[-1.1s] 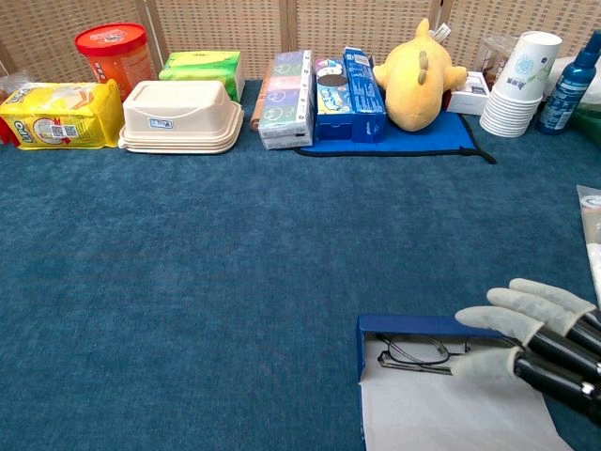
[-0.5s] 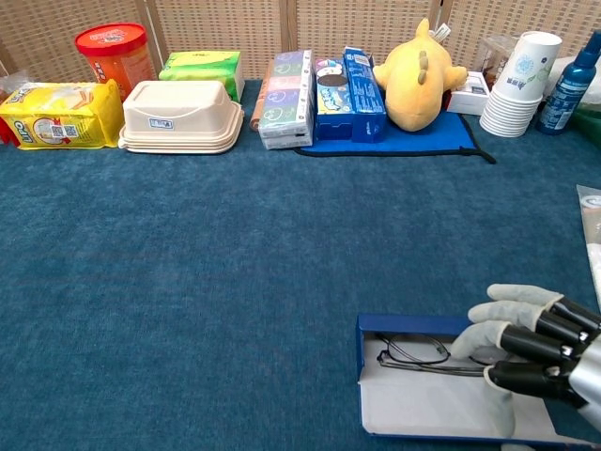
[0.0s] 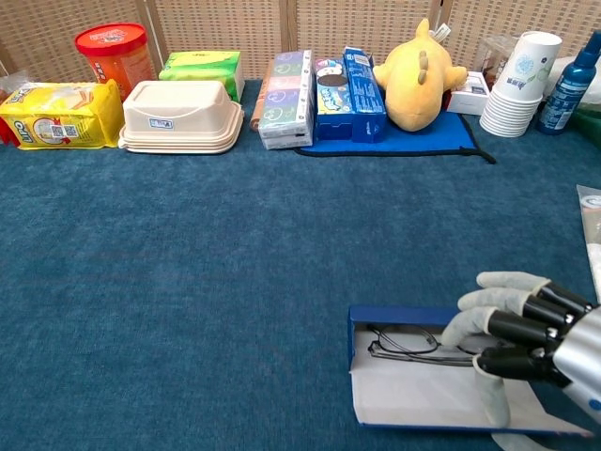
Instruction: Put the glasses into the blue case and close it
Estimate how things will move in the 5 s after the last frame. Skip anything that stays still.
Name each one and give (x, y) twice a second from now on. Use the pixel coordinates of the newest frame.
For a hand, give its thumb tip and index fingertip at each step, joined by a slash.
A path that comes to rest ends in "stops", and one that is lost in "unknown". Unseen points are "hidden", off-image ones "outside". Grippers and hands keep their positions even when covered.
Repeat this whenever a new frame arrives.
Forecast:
blue glasses case: (448, 368) (422, 337) (410, 320) (404, 311) (399, 301) (398, 298) (398, 298) (396, 302) (400, 262) (413, 219) (419, 212)
black-framed glasses: (440, 347) (422, 329) hidden hidden hidden hidden hidden hidden hidden hidden hidden
five-fingered robot hand: (493, 435)/(501, 425) (467, 384)/(472, 372) (433, 341)/(405, 304) (408, 304)/(358, 252) (402, 281)/(345, 219) (416, 292)/(344, 220) (437, 318)/(348, 240) (421, 325)/(351, 276) (414, 281)/(360, 240) (424, 232)/(373, 183) (475, 197)/(422, 135)

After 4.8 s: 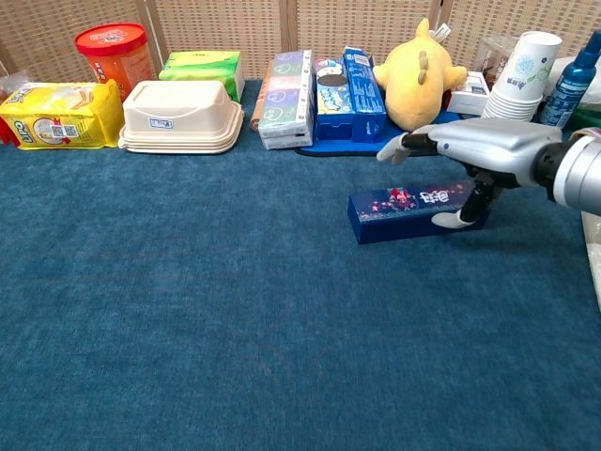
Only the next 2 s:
five-fingered robot hand: (433, 219)/(378, 158) (539, 165)/(487, 101) outside outside outside

